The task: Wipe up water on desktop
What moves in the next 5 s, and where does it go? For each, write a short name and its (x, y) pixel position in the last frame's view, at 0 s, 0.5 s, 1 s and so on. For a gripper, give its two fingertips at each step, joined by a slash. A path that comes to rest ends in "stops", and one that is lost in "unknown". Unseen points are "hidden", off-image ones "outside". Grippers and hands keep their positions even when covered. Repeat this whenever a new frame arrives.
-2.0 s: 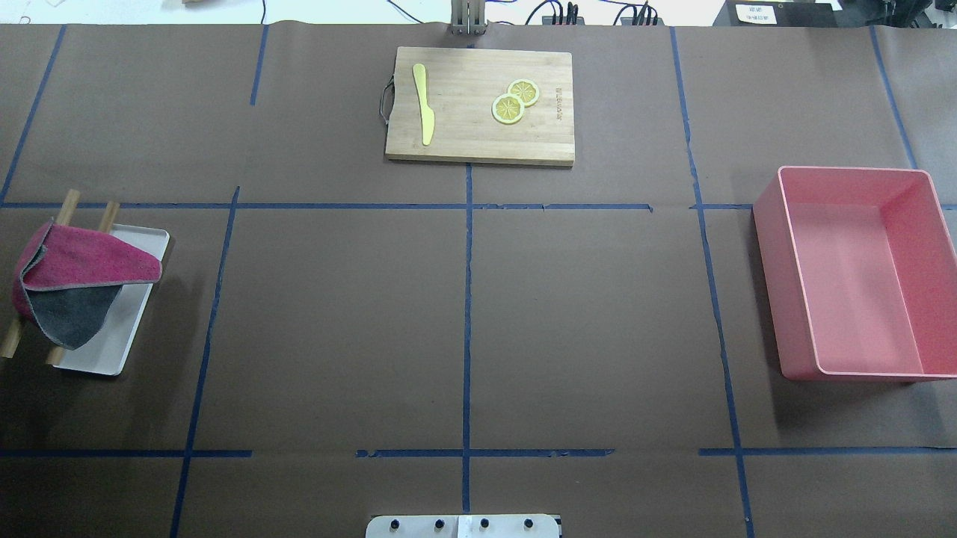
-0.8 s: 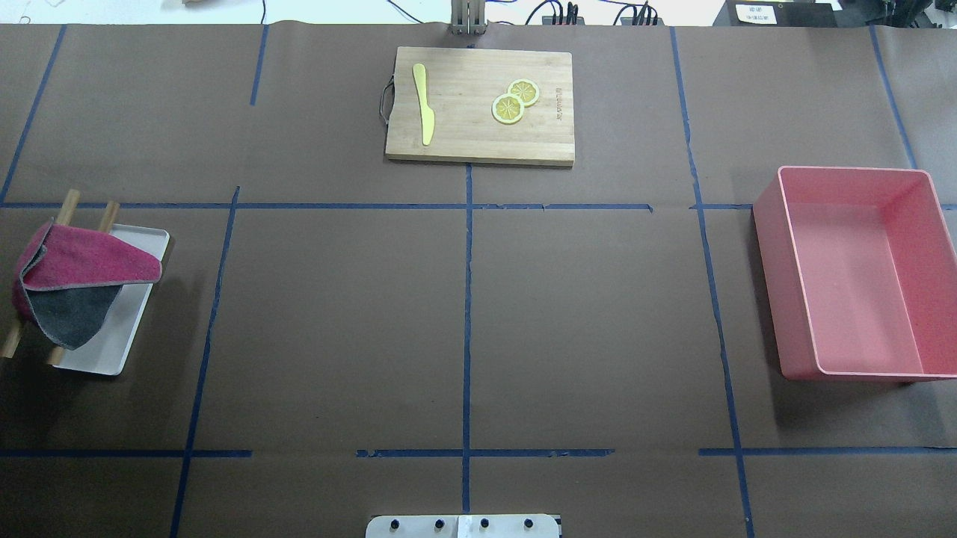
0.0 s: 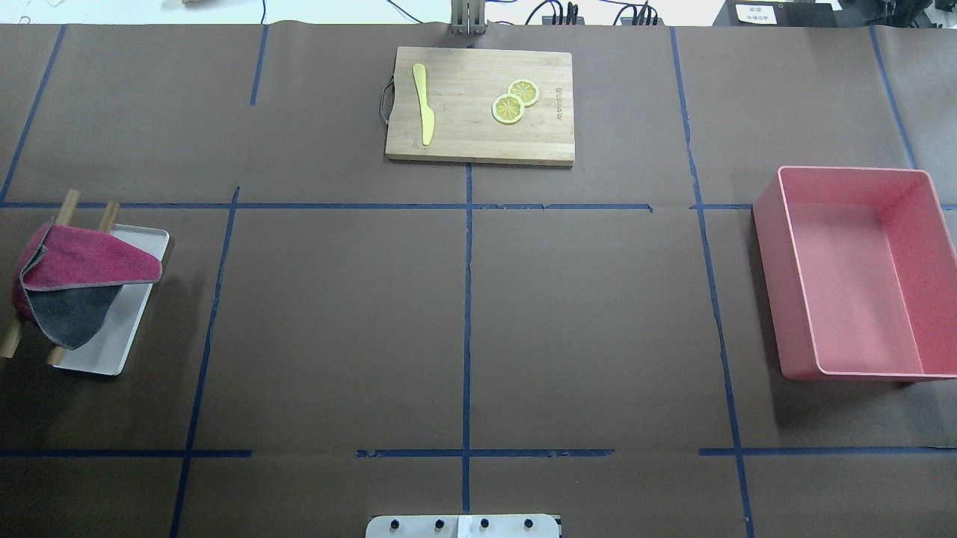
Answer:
pink and gray cloth: (79, 281) (79, 281) (79, 281) (80, 279) (80, 277) (84, 268) (132, 246) (218, 231) (318, 224) (415, 217) (436, 219)
robot's left gripper: outside outside/(25, 223) outside/(57, 260) (11, 258)/(53, 265) (31, 262)/(33, 262) (32, 250)/(34, 250) (75, 205)/(78, 205) (190, 169)/(192, 168) (301, 175)/(303, 173) (389, 183)/(391, 181) (419, 187)/(421, 185)
robot's right gripper: outside outside outside outside outside outside outside (934, 179)/outside (767, 151)/(810, 115) (582, 178)/(627, 138) (496, 228)/(539, 180)

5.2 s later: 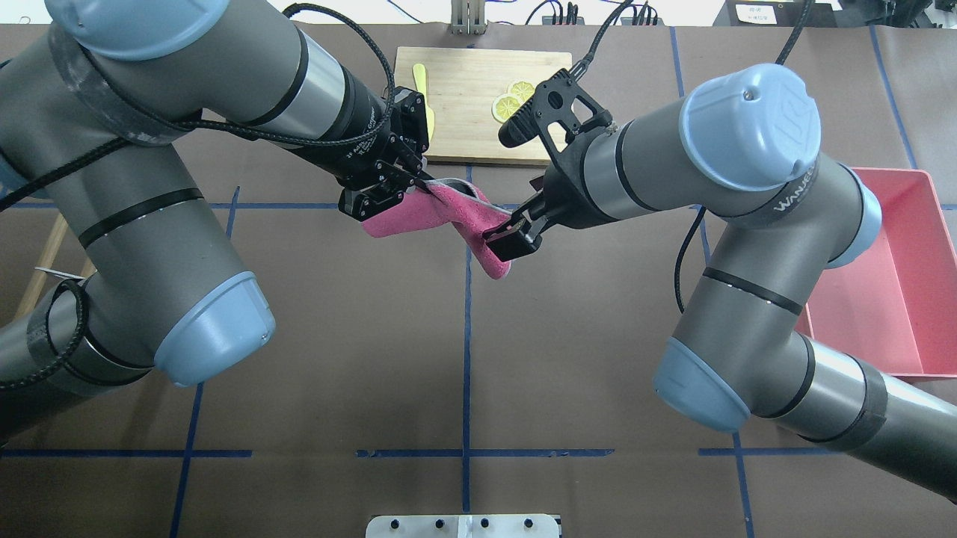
pink and gray cloth: (444, 220) (451, 220) (453, 220) (454, 221) (461, 226) (488, 234) (540, 227) (571, 224) (583, 229) (590, 234) (596, 242)
robot's left gripper: (426, 187)/(427, 185) (446, 184)/(447, 182) (458, 181)/(459, 179) (460, 181)/(461, 178) (453, 190)/(461, 172) (383, 211)/(429, 152) (296, 230)/(357, 198) (178, 233)/(244, 241) outside/(32, 223) outside outside
robot's right gripper: (489, 237)/(532, 189) (481, 245)/(523, 195) (470, 255)/(511, 202) (468, 252)/(497, 214) (482, 236)/(484, 234) (506, 233)/(508, 231) (568, 223)/(570, 220) (597, 225)/(600, 223) (608, 230)/(611, 229) (615, 233)/(617, 232) (620, 242)/(622, 241)

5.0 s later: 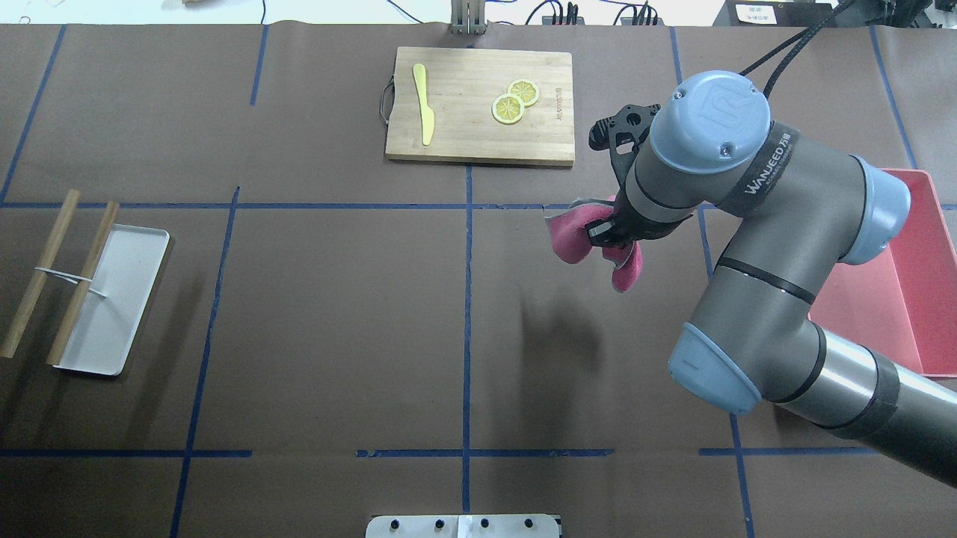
pink and gray cloth: (597, 242) (598, 272) (572, 293) (515, 307) (588, 297) (588, 297) (552, 299) (499, 291) (551, 266) (616, 225) (714, 210)
robot's right gripper: (619, 244)/(622, 243) (618, 279)/(621, 279) (605, 300)/(607, 300) (516, 307)/(519, 307) (603, 306)/(606, 305) (676, 306)/(679, 305) (561, 303)/(564, 303) (500, 295)/(503, 295) (576, 274)/(579, 274) (640, 227)/(643, 226) (737, 212)/(740, 211)

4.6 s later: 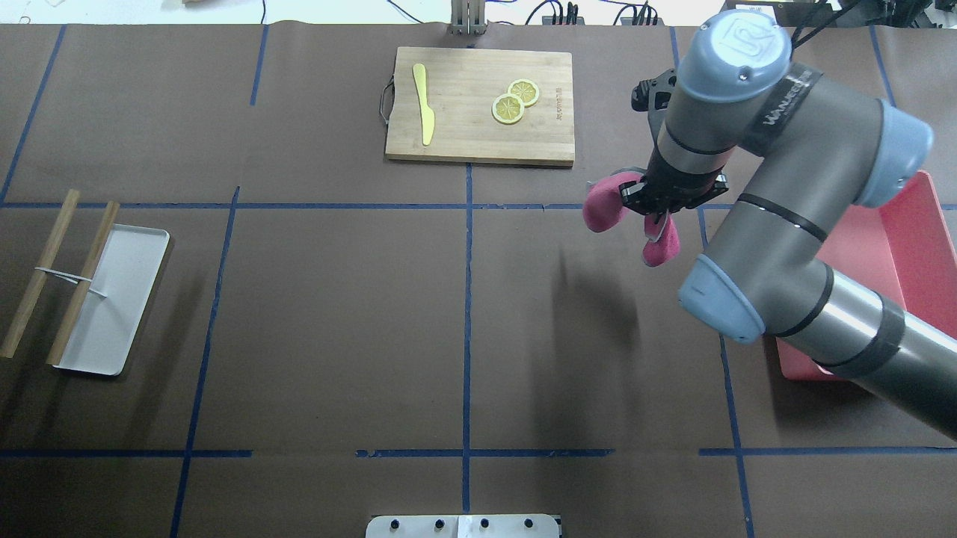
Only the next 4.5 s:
pink and gray cloth: (631, 214) (747, 211) (892, 222) (878, 254) (869, 275) stops
robot's right gripper: (658, 218)/(661, 218) (767, 215)/(770, 214) (924, 229)/(927, 228) outside (956, 240)/outside outside outside outside outside outside

